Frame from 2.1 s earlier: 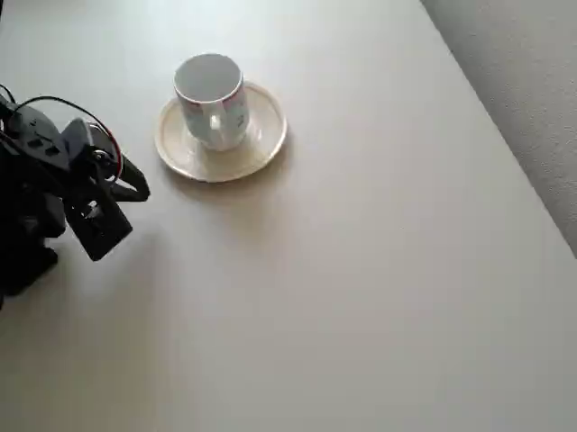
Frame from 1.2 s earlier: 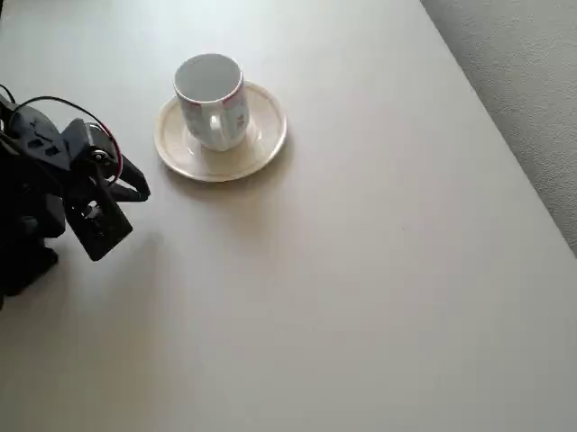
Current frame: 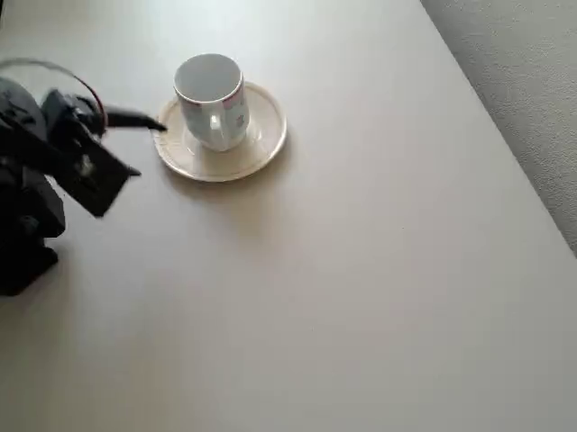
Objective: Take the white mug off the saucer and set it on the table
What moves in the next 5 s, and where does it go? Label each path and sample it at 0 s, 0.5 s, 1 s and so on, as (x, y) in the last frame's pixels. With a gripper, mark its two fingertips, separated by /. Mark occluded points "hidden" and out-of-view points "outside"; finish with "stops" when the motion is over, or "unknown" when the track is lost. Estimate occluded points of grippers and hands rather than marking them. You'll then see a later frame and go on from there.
white patterned mug: (212, 102) (212, 102) (211, 103) (209, 105) (205, 92) (199, 76) (207, 155) (207, 234) (209, 224) (210, 219) (210, 219)
black robot gripper: (167, 129)/(141, 174) (190, 102)/(163, 132) (196, 98)/(173, 121) (192, 109)/(177, 125) (184, 101)/(176, 108) (174, 85)/(166, 93) (185, 161)/(178, 170) (187, 227)/(178, 237) (174, 173)/(164, 191) (163, 149)/(153, 169) (154, 170)/(148, 182)

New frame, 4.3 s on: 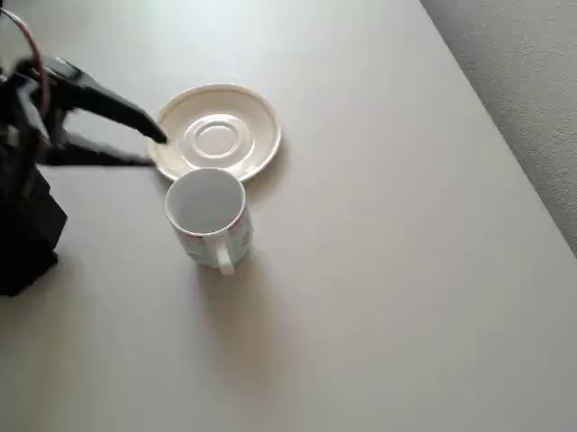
black robot gripper: (167, 141)/(155, 164) (158, 162)/(150, 177) (149, 182)/(145, 190) (145, 190)/(143, 195) stops

